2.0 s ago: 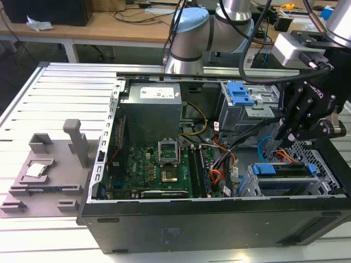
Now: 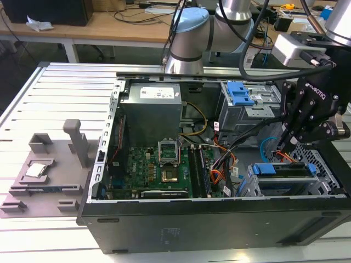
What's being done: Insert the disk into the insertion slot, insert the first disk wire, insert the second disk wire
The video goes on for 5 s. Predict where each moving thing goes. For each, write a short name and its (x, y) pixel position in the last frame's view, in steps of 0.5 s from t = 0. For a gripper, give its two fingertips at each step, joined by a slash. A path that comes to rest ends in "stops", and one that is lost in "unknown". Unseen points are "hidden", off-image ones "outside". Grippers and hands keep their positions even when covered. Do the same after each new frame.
gripper: (282, 145)/(283, 148) (283, 147)/(284, 150) (284, 152)/(285, 155) (283, 152)/(285, 155) (283, 156)/(285, 159) (284, 158)/(285, 161) stops

